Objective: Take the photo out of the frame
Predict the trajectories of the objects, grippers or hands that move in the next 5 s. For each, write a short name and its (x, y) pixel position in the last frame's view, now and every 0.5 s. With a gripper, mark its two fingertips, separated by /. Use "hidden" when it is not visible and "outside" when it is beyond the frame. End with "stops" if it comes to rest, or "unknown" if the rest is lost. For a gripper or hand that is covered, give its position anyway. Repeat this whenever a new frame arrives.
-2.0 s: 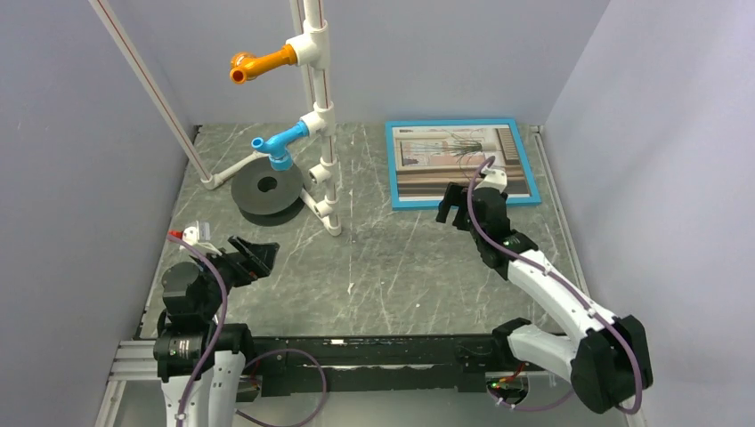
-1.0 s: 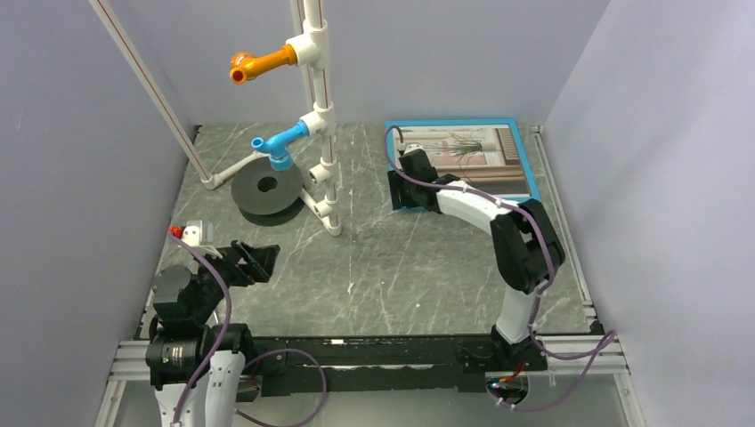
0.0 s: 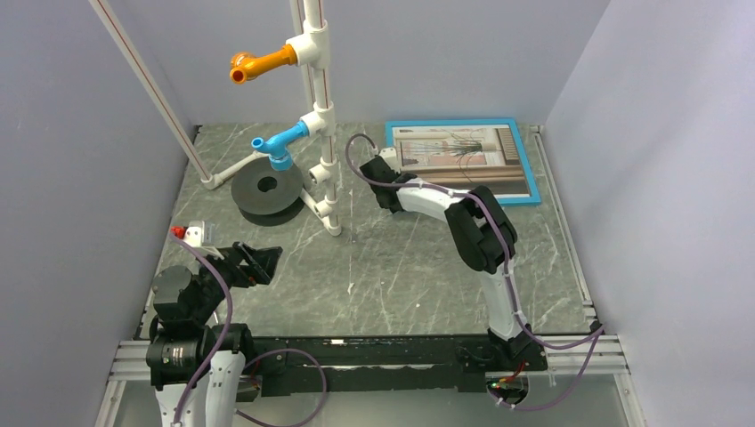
blue picture frame: (461, 163) (461, 170) (462, 179) (459, 180) (459, 187) (460, 192) (461, 195) (467, 192) (463, 187) (455, 185) (453, 184)
robot's left gripper: (249, 246)/(279, 247) (261, 246)/(288, 249) (299, 258)/(311, 261) (364, 262)/(385, 270) (386, 228)/(411, 225) (404, 229)/(423, 217) (416, 233)/(430, 222) (422, 229)/(423, 228) (418, 212)/(421, 210) (408, 209)/(412, 206) (407, 206)/(411, 203)
robot's right gripper: (391, 200)/(398, 199) (395, 209)/(401, 208) (405, 225)/(411, 224) (407, 223)/(413, 222) (417, 230)/(423, 229) (423, 238)/(429, 236) (428, 243)/(434, 241) (425, 245)/(445, 239) (427, 232)/(460, 222) (410, 244)/(443, 223) (421, 243)/(443, 230)

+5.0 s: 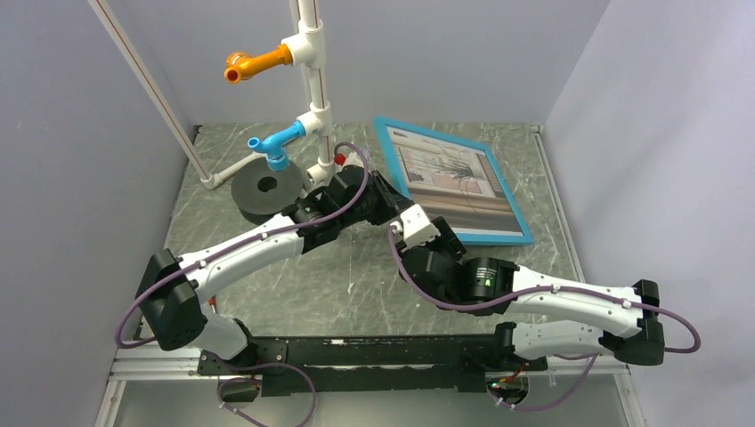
blue picture frame: (453, 184) (452, 181) (451, 178) (458, 175) (450, 170) (429, 162) (420, 187) (421, 190) (421, 191) stops
robot's left gripper: (407, 205)/(411, 203) (406, 197)/(410, 194) (406, 191)/(410, 188) (407, 206)/(425, 199) (362, 246)/(370, 253) (310, 261)/(326, 267) (309, 263)/(329, 269) (309, 265)/(332, 269) (324, 271)/(348, 274) (332, 270)/(355, 273) (335, 269)/(359, 272)
robot's right gripper: (421, 242)/(442, 229) (414, 232)/(435, 220) (418, 225)/(432, 218) (437, 218)/(450, 212) (434, 213)/(448, 207) (388, 169)/(390, 169) (393, 175)/(397, 173) (379, 266)/(395, 240) (379, 246)/(390, 225) (387, 239)/(394, 223) (391, 232)/(391, 231)

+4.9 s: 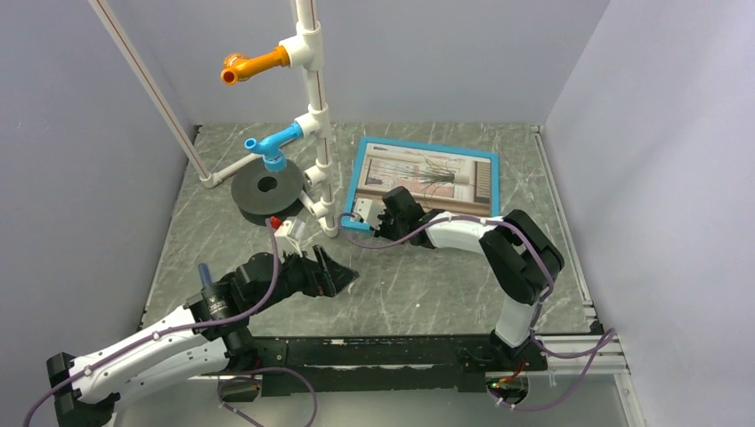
blue picture frame: (422, 190) (457, 221) (460, 222) (462, 227) (463, 230) (467, 225) (466, 221) (465, 218) (465, 215) (465, 213) (480, 206)
robot's left gripper: (334, 269)/(357, 272) (346, 259)/(365, 252) (365, 252)/(381, 239) (374, 244)/(389, 234) (386, 236)/(394, 230) (399, 221)/(402, 220) (398, 210)/(403, 209) (398, 209)/(402, 208) (398, 208)/(403, 206) (407, 205)/(411, 205) (370, 196)/(390, 195)
robot's right gripper: (390, 231)/(390, 230) (411, 248)/(412, 246) (412, 248)/(414, 245) (413, 251)/(415, 248) (413, 252)/(414, 249) (405, 258)/(426, 234) (404, 237)/(438, 220) (416, 256)/(453, 245) (428, 244)/(447, 242) (442, 237)/(448, 236) (459, 227)/(468, 226)

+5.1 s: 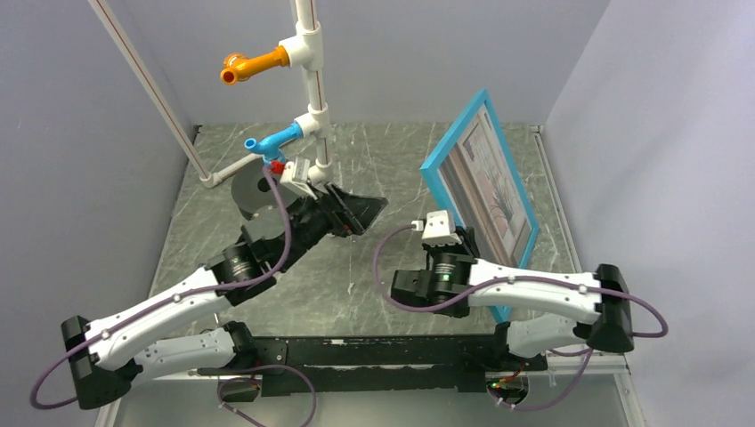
blue picture frame: (483, 205) (473, 195) (447, 190) (444, 189) (424, 208) (411, 211) (404, 198) (400, 191) (395, 192) (384, 190) (381, 191)
white pipe stand with orange and blue taps: (303, 124) (303, 124) (303, 124) (303, 124) (303, 124) (303, 124) (303, 124) (303, 124) (297, 124) (282, 125) (274, 125)
robot's left gripper: (364, 198)/(385, 199) (327, 214)/(346, 220) (319, 221)/(338, 227) (328, 229)/(348, 235) (325, 237)/(346, 244) (303, 231)/(333, 237) (269, 224)/(301, 225) (254, 208)/(282, 201) (248, 186)/(273, 179) (255, 196)/(279, 190) (234, 200)/(263, 194)
robot's right gripper: (462, 227)/(471, 226) (456, 209)/(466, 206) (434, 170)/(443, 167) (467, 148)/(473, 150) (453, 178)/(457, 181) (443, 182)/(447, 185) (437, 171)/(441, 174) (435, 164)/(438, 167) (430, 168)/(434, 171) (418, 166)/(421, 169) (417, 170)/(421, 174)

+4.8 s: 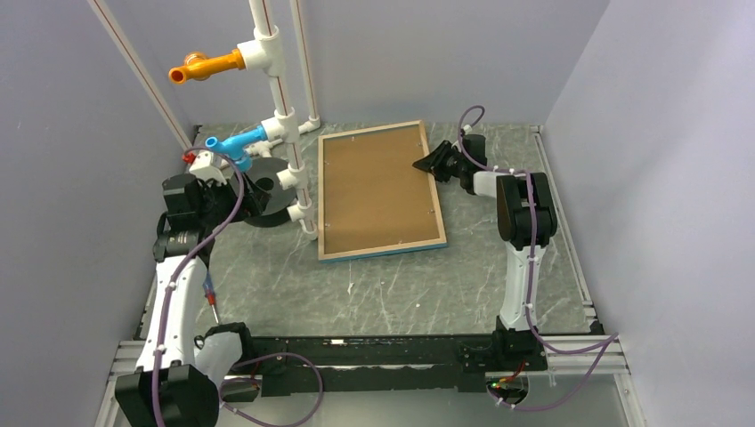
blue and red screwdriver: (210, 291) (210, 291) (210, 291) (210, 291) (210, 291) (210, 291) (210, 291) (210, 291) (210, 291) (227, 268) (268, 261)
robot's left gripper: (242, 200)/(269, 195) (220, 206)/(252, 197) (238, 232)/(268, 226) (245, 237)/(276, 235) (250, 237)/(280, 239) (231, 257)/(260, 238) (217, 299)/(234, 266) (200, 304)/(214, 271) (201, 301)/(214, 274) (222, 270)/(223, 267) (264, 251)/(266, 248)
robot's right gripper: (414, 167)/(418, 171) (422, 171)/(426, 176) (424, 169)/(428, 174) (449, 182)/(470, 191) (382, 248)/(406, 242) (349, 282)/(373, 268) (362, 274)/(388, 260) (369, 277)/(395, 263) (378, 279)/(404, 263) (379, 277)/(405, 262) (398, 253)/(431, 242)

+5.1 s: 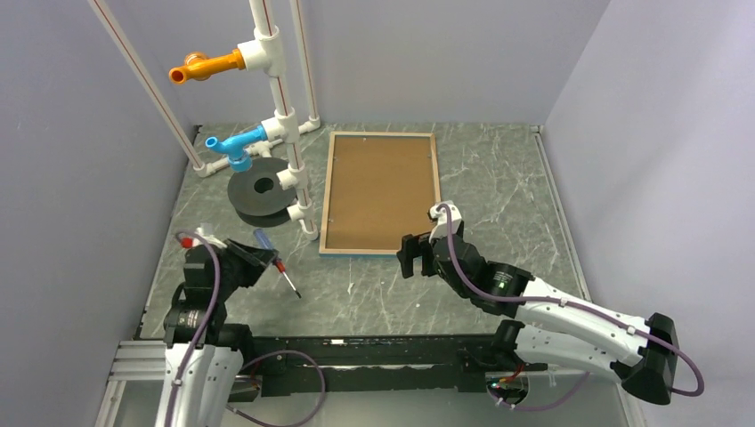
blue and red screwdriver: (276, 262) (345, 272) (376, 239) (365, 257) (366, 260) (365, 261) (365, 263) (389, 251) (413, 240) (441, 228) (451, 223)
robot's left gripper: (272, 254)/(274, 252) (345, 265)/(348, 265) (383, 234)/(384, 237) (375, 253)/(375, 257) (376, 256)/(376, 260) (375, 258)/(376, 262) (372, 262)/(372, 266) (371, 262)/(372, 265) (372, 249)/(375, 266) (360, 219)/(372, 246) (379, 242)/(380, 243)
robot's right gripper: (399, 252)/(432, 242) (393, 253)/(422, 244) (391, 262)/(406, 241) (390, 247)/(401, 234) (384, 253)/(391, 248) (380, 251)/(382, 250) (375, 255)/(379, 253) (371, 258)/(376, 254) (378, 250)/(383, 247) (438, 224)/(445, 224) (444, 228)/(452, 227)

